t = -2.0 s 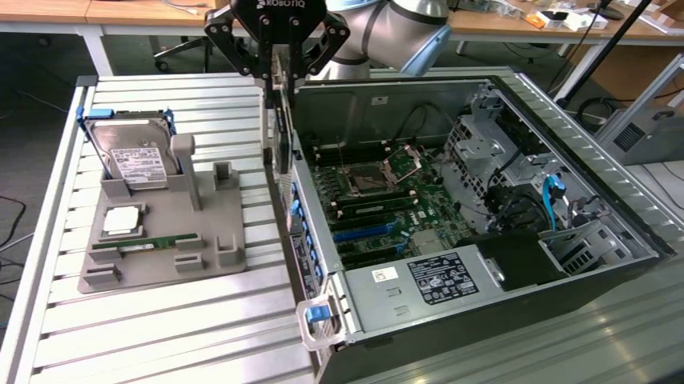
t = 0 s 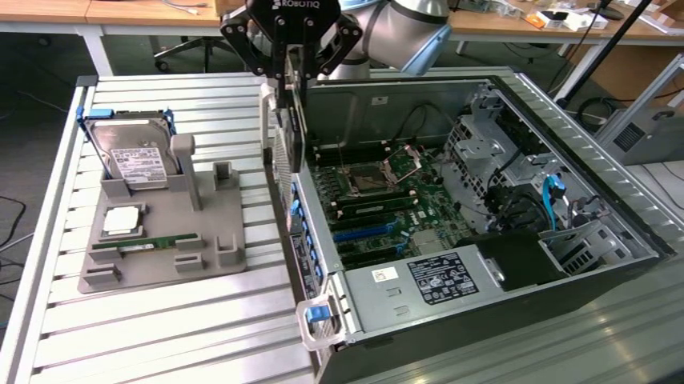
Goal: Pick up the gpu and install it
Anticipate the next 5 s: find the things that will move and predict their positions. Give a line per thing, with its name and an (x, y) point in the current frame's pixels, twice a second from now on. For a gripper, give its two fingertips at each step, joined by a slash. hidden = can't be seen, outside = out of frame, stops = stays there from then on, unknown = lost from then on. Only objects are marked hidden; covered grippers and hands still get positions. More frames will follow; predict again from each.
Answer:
graphics card: (294, 121) (297, 121) (299, 121) (301, 121) (302, 121) (305, 121) (307, 121) (310, 121) (313, 121) (316, 121) (319, 121)
gripper: (298, 100)/(283, 101) (300, 100)/(285, 101) (302, 100)/(287, 101) (304, 100)/(289, 101) (305, 100)/(290, 101) (307, 100)/(292, 101) (308, 100)/(293, 101) (311, 100)/(296, 101) (316, 100)/(301, 101) (319, 100)/(304, 101) (322, 100)/(307, 101)

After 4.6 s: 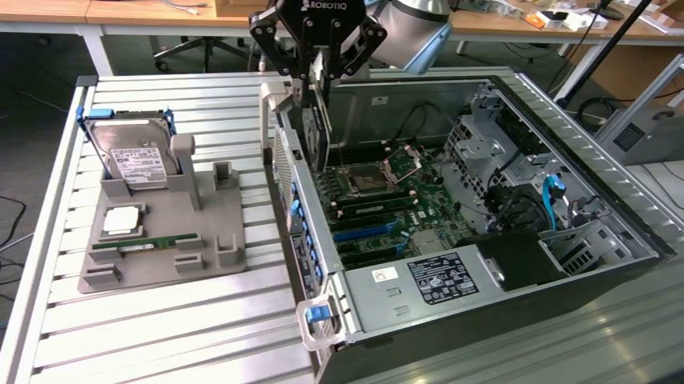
graphics card: (316, 121) (319, 121) (322, 121) (325, 121) (327, 121) (329, 121) (331, 121) (333, 121) (335, 121) stops
gripper: (319, 100)/(305, 101) (322, 100)/(308, 101) (325, 100)/(310, 101) (327, 100)/(313, 101) (329, 100)/(314, 101) (331, 100)/(316, 101) (333, 100)/(319, 101) (335, 100)/(320, 101) (337, 100)/(322, 101) stops

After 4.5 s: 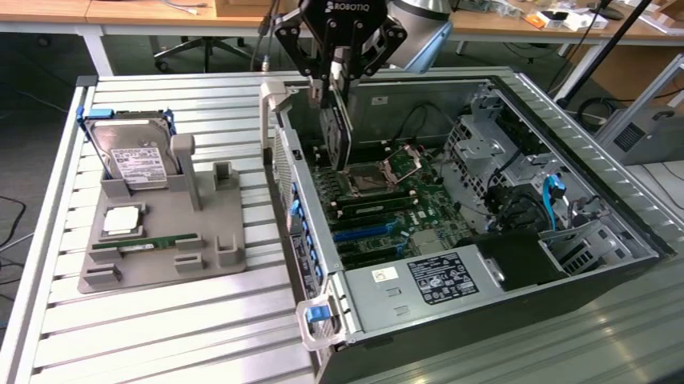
graphics card: (337, 121) (338, 121) (340, 121) (342, 121) (343, 121) (346, 121) (347, 121) (348, 121) stops
gripper: (338, 100)/(324, 101) (340, 101)/(326, 101) (342, 101)/(328, 101) (344, 101)/(330, 101) (345, 101)/(331, 101) (347, 101)/(333, 101) (348, 101)/(334, 102) (349, 101)/(335, 102) stops

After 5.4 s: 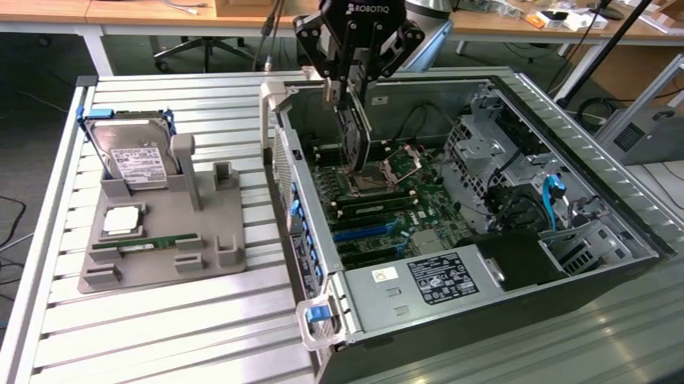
graphics card: (354, 121) (355, 121) (357, 121) (358, 121) (360, 121) (362, 121) (363, 121) (366, 121) (372, 121) (379, 121) (386, 122)
gripper: (355, 102)/(341, 102) (356, 102)/(342, 103) (357, 102)/(344, 103) (359, 102)/(345, 103) (360, 102)/(346, 103) (362, 102)/(348, 103) (364, 103)/(350, 103) (366, 103)/(352, 103) (369, 103)/(356, 103) (380, 103)/(366, 103) (388, 103)/(375, 104)

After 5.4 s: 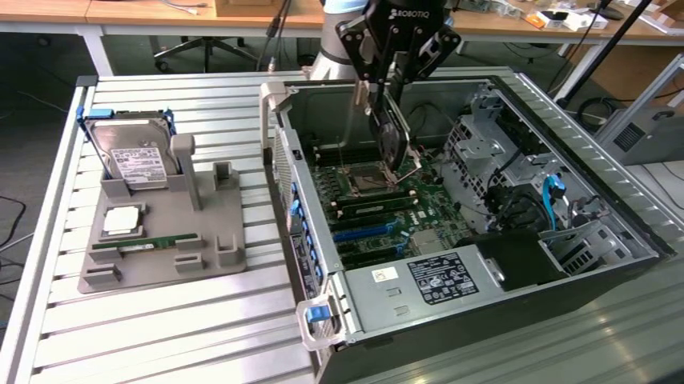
graphics card: (388, 122) (390, 122) (392, 122) (393, 122) (395, 122) (397, 122) (398, 122) (400, 122) (402, 122) stops
gripper: (389, 104)/(376, 104) (391, 104)/(378, 104) (393, 104)/(380, 104) (394, 104)/(381, 104) (396, 104)/(383, 104) (398, 104)/(385, 105) (399, 104)/(386, 105) (401, 104)/(388, 105) stops

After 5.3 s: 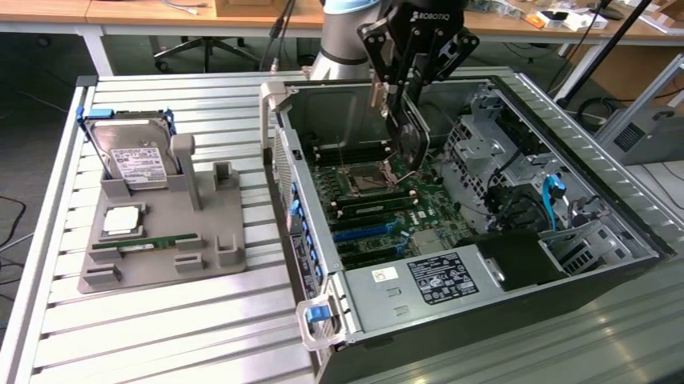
graphics card: (406, 123) (408, 123) (410, 123) (411, 123) (413, 123) (414, 123) (415, 123) (416, 123) stops
gripper: (407, 105)/(394, 105) (409, 105)/(396, 105) (411, 105)/(398, 106) (412, 105)/(399, 106) (413, 105)/(400, 106) (415, 105)/(402, 106) (416, 105)/(403, 106) (417, 106)/(405, 106) stops

